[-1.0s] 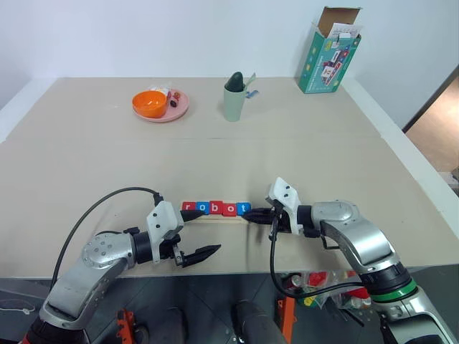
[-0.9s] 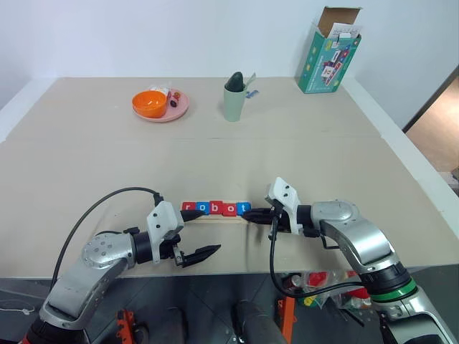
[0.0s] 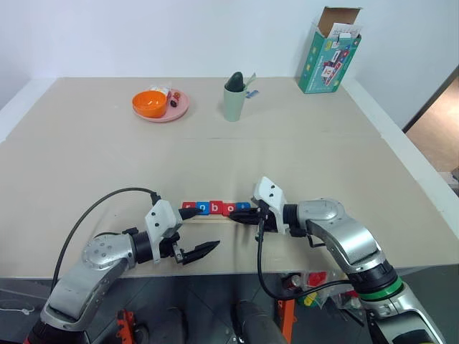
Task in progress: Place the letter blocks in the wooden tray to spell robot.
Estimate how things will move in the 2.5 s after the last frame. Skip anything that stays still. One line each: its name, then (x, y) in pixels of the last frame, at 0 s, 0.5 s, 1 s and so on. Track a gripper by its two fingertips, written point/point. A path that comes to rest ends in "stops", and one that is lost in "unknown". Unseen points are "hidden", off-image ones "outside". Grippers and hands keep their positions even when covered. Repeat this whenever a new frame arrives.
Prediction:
left gripper: (202, 210)/(220, 242) (203, 211)/(220, 242) (203, 211)/(221, 242) (199, 209)/(219, 238) (189, 207)/(210, 233) (190, 208)/(212, 234)
right gripper: (228, 216)/(229, 214) (227, 216)/(229, 214) (224, 215)/(227, 212) (212, 195)/(214, 193) (214, 196)/(215, 193) (214, 199)/(215, 196)

